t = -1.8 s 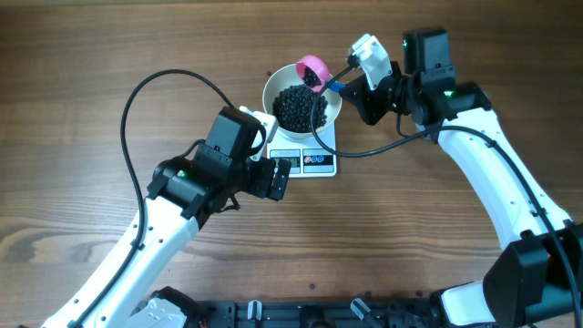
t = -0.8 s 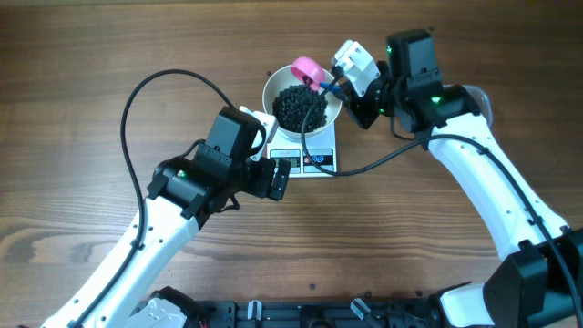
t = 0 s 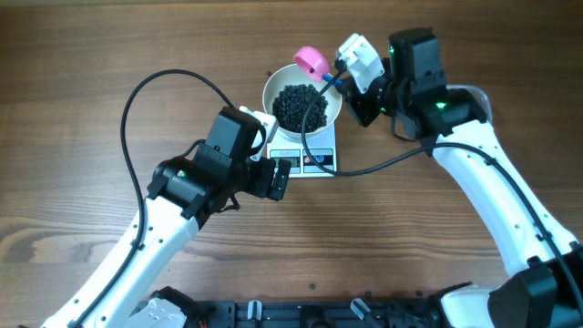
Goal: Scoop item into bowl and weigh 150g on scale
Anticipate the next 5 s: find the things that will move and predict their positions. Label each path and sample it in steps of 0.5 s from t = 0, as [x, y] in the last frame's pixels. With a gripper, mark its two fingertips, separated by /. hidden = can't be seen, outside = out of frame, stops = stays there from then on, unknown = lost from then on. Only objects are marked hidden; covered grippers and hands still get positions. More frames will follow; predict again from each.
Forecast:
pink scoop with blue handle: [319, 67] [340, 56] [403, 64] [465, 73] [474, 76] [481, 74] [473, 88] [463, 105] [451, 110] stops
robot's right gripper: [340, 85]/[342, 84] [367, 73]/[369, 72] [461, 80]/[463, 80] [479, 94]/[481, 94] [485, 96]/[487, 96] [487, 92]/[489, 93] [479, 104]/[482, 104] [473, 118]/[476, 118] [455, 120]/[457, 120] [453, 121]/[455, 121] [459, 124]/[461, 124]

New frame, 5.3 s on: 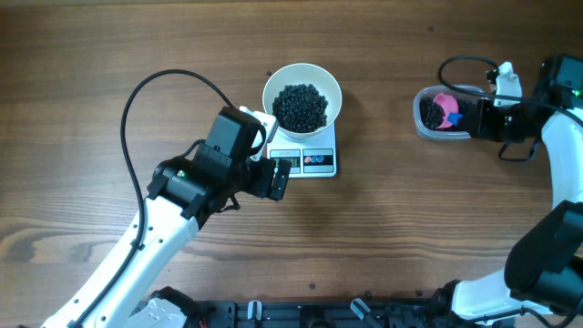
pink scoop with blue handle: [449, 113] [451, 110] [453, 108] [451, 89] [416, 55] [362, 42] [335, 56] [322, 68] [322, 75] stops
robot's right gripper: [460, 123]/[462, 123] [460, 123]/[462, 123] [471, 119]/[472, 119] [471, 106]/[472, 107] [440, 70]/[440, 71] [381, 59]/[382, 59] [355, 72]/[356, 72] [349, 86]/[350, 85] stops

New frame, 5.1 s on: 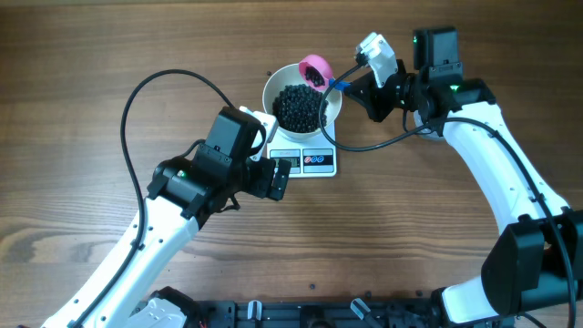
pink scoop with blue handle: [323, 77] [320, 77] [317, 78] [315, 79] [314, 77] [337, 61] [386, 34] [443, 26] [462, 72] [468, 93] [473, 93]
robot's right gripper: [348, 89]/[349, 88] [344, 91]/[345, 89] [343, 90]/[345, 89] [339, 92]/[341, 90] [339, 90]/[340, 89] [354, 76]/[356, 75] [409, 51]/[411, 51] [457, 50]/[459, 51] [489, 93]/[491, 94] [485, 115]/[487, 115] [482, 108]/[484, 108]

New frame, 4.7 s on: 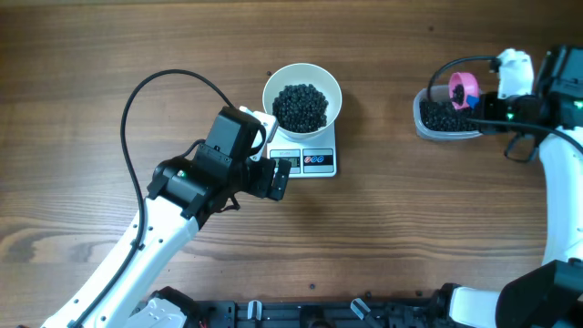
pink scoop with blue handle: [466, 94] [477, 93] [470, 85] [465, 73] [447, 15] [354, 27] [314, 70] [308, 88] [316, 86] stops
robot's right gripper: [478, 108]/[481, 108] [486, 109]/[489, 108] [480, 101]/[482, 101] [476, 96]/[478, 95] [456, 16]/[459, 16] [365, 43]/[367, 42] [339, 85]/[341, 83] [333, 100]/[334, 99] [339, 95]/[340, 94] stops

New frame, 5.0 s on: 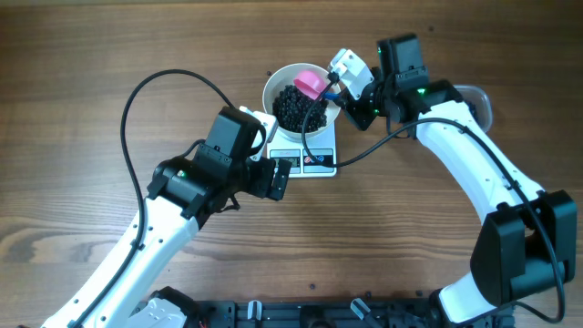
pink scoop with blue handle: [315, 87] [311, 90] [312, 100] [320, 93] [326, 87] [324, 84] [321, 82] [319, 79] [318, 76] [318, 74] [317, 72]
robot's right gripper: [338, 99]/[339, 98] [334, 101]/[335, 99] [334, 111]/[336, 109] [334, 105]/[335, 103] [345, 98]/[346, 97] [341, 95]/[343, 94] [343, 93]/[344, 92] [344, 90]/[345, 88] [344, 87]/[346, 86] stops

